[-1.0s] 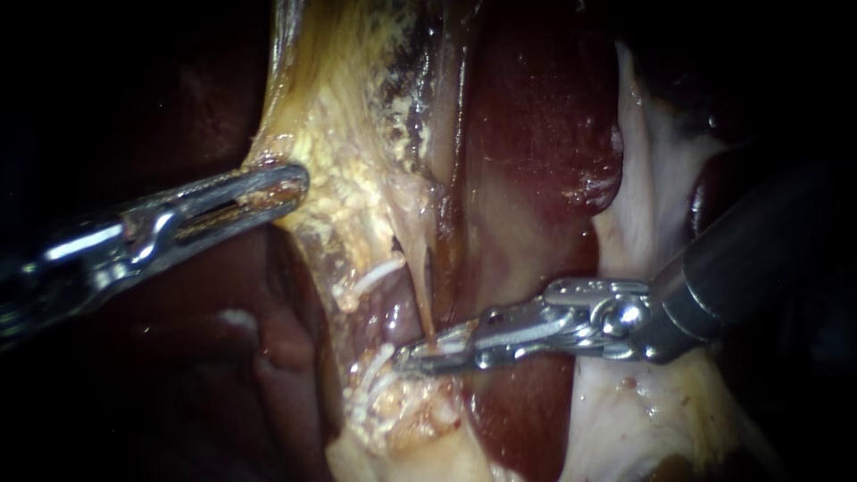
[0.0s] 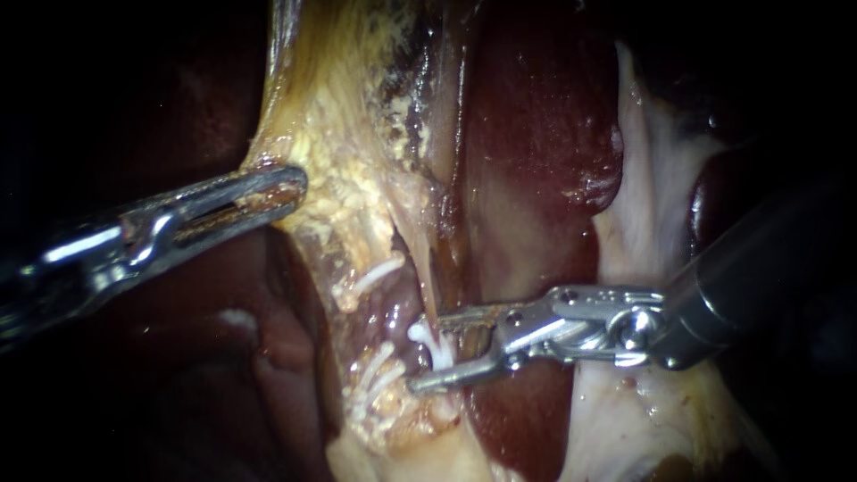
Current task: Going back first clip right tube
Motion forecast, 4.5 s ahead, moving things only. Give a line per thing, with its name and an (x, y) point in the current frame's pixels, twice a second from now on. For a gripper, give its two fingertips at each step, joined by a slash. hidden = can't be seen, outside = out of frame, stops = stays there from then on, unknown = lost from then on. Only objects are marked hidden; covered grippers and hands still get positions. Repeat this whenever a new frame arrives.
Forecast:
white surgical clip: (433, 345) (459, 338) (457, 341) (427, 345) (426, 344) (427, 342) (428, 343) (432, 344) stops
yellowish gallbladder with tubes: (364, 171) (364, 171) (364, 171) (364, 171) (364, 171) (364, 171) (366, 172) (376, 173) (385, 173) (391, 174)
left gripper: (304, 177)/(296, 204) (302, 177)/(295, 204) (302, 177)/(295, 204) (304, 177)/(296, 205) (304, 178)/(296, 205) (302, 177)/(294, 205) (305, 177)/(299, 205) (331, 177)/(325, 204) (358, 178)/(352, 203) (374, 178)/(368, 202)
right gripper: (420, 321)/(411, 386) (453, 308)/(450, 378) (447, 311)/(442, 383) (398, 327)/(384, 399) (404, 315)/(391, 382) (456, 286)/(452, 357) (492, 246)/(497, 335) (496, 240)/(500, 330) (500, 234)/(503, 325) (502, 230)/(505, 321)

